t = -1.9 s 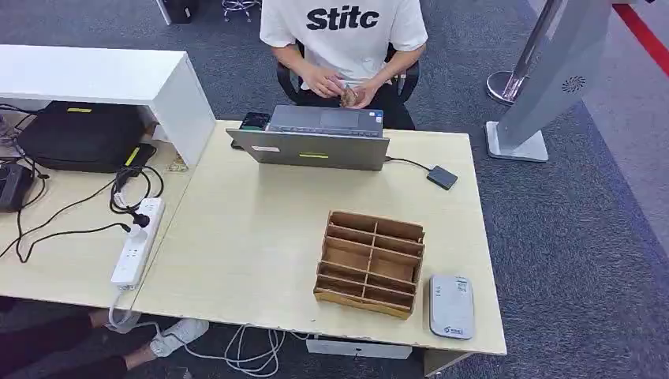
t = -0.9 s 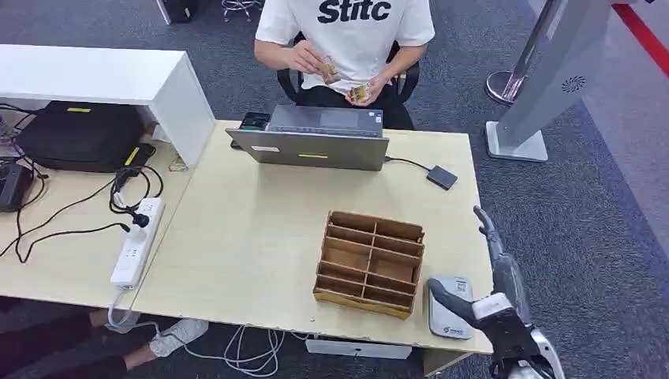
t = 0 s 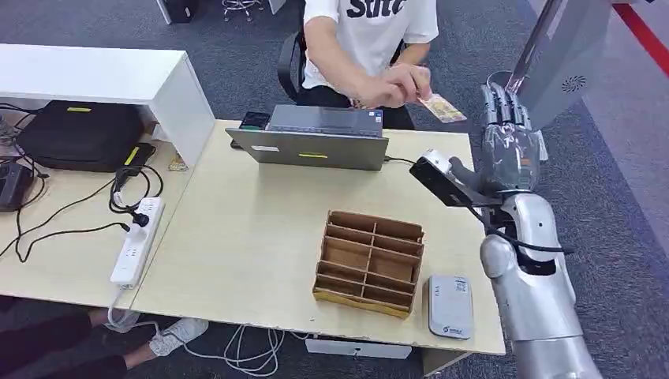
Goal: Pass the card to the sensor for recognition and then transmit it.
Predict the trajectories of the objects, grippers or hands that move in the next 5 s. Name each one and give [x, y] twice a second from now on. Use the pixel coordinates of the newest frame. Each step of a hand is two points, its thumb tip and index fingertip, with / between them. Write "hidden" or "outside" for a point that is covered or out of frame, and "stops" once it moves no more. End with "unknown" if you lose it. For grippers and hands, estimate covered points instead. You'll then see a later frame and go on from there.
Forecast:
gold printed card: [442, 108] [448, 129] [454, 155] [465, 218] [474, 272] [473, 288] [459, 294] [442, 300] [438, 282] [425, 241] [367, 163]
robot hand: [455, 161]/[485, 88] [454, 153]/[474, 115] [455, 160]/[469, 144] [464, 222]/[477, 209] [473, 276]/[480, 265] [472, 293]/[476, 282] [457, 298]/[461, 288] [439, 304]/[442, 293] [435, 285]/[437, 272] [421, 245]/[422, 232] [365, 169]/[365, 152]
human hand on the left: [417, 95]/[429, 96] [426, 124]/[442, 117] [394, 108]/[409, 99] [349, 74]/[354, 82] [341, 79]/[342, 94] [339, 83]/[341, 97] [338, 83]/[341, 97] [337, 83]/[340, 98] [337, 70]/[340, 86] [340, 61]/[345, 72] [351, 105]/[341, 118]
human hand on the right: [364, 97]/[355, 106] [370, 93]/[363, 104] [370, 91]/[366, 105] [352, 83]/[344, 102] [340, 83]/[330, 102] [339, 87]/[329, 105] [338, 87]/[329, 105] [338, 87]/[329, 105] [341, 89]/[332, 105] [350, 91]/[341, 104] [369, 90]/[359, 104]

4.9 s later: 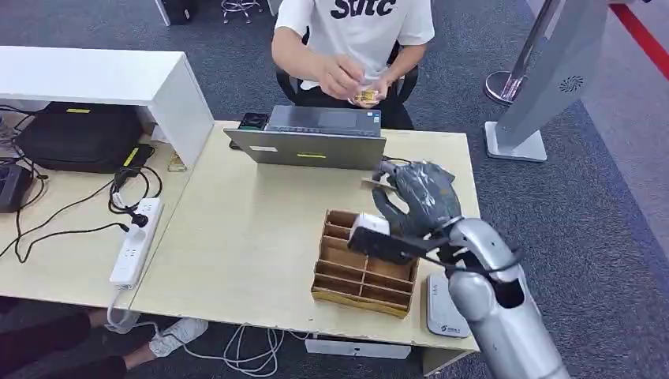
gold printed card: [379, 185] [343, 114] [322, 70] [348, 99] [343, 98] stops
stack of gold cards: [367, 97] [364, 97] [360, 95] [348, 101] [343, 98] stops
robot hand: [377, 191]/[375, 177] [338, 144]/[343, 112] [313, 140]/[323, 85] [313, 277]/[324, 182] [313, 332]/[319, 246] [316, 333]/[317, 259] [324, 321]/[321, 257] [326, 321]/[319, 258] [324, 325]/[314, 264] [325, 326]/[310, 267] [326, 327]/[309, 269]
human hand on the left: [353, 89]/[362, 81] [336, 101]/[320, 126] [317, 67]/[321, 76] [343, 93]/[345, 102] stops
human hand on the right: [369, 90]/[359, 104] [368, 90]/[358, 103] [367, 89]/[356, 103] [354, 95]/[344, 106] [348, 93]/[343, 106] stops

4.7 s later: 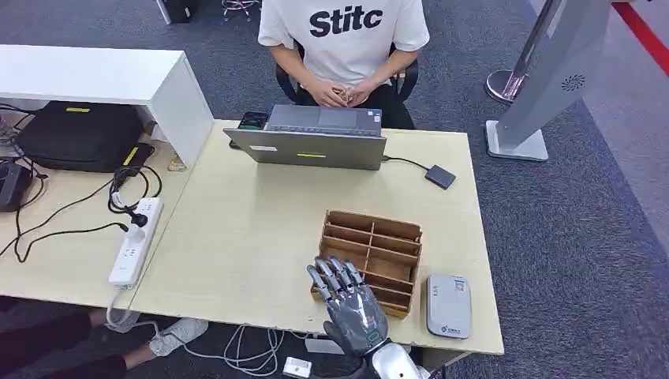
brownish gold card: hidden hidden hidden hidden hidden hidden hidden [341, 292] [348, 276] [358, 252] [369, 205]
robot hand: [326, 326]/[309, 268] [326, 328]/[308, 270] [326, 329]/[309, 271] [326, 330]/[310, 271] [330, 326]/[316, 267] [337, 320]/[327, 261] [340, 308]/[333, 276] [341, 300]/[337, 285] [348, 282]/[345, 268] [357, 257]/[356, 244] [369, 219]/[370, 202]

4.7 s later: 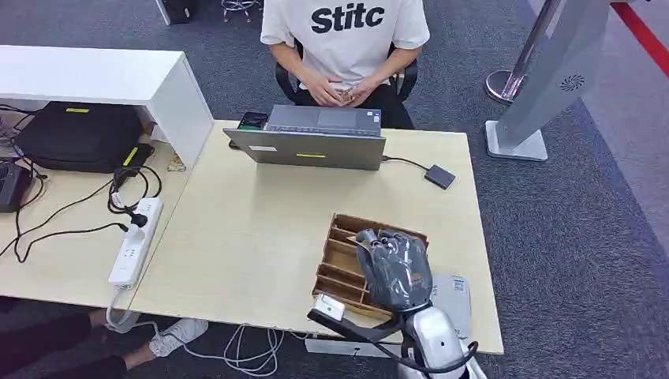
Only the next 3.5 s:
gold printed card: [344, 96] [349, 98] [354, 99] [360, 100] [372, 95] [383, 90] [421, 119] [447, 141]
brownish gold card: [362, 244] [372, 185] [383, 127] [390, 81] [384, 87] [378, 93] [383, 150] [389, 192]
stack of gold cards: [344, 96] [349, 98] [354, 99] [360, 100] [372, 95] [383, 90] [421, 119] [447, 141]
robot hand: [360, 249]/[360, 236] [373, 204]/[375, 185] [387, 159]/[389, 135] [398, 122]/[401, 95] outside outside outside outside
human hand on the left: [340, 82]/[342, 102] [355, 81]/[359, 96] [370, 79]/[376, 90] [381, 80]/[389, 86] [377, 85]/[384, 93] [374, 91]/[378, 99] [376, 144]/[379, 161] [377, 182]/[379, 206]
human hand on the right: [351, 92]/[347, 106] [356, 93]/[349, 105] [362, 93]/[350, 104] [368, 92]/[354, 103] [376, 88]/[365, 98] [385, 84]/[377, 94] [422, 110]/[415, 124] [448, 130]/[442, 148]

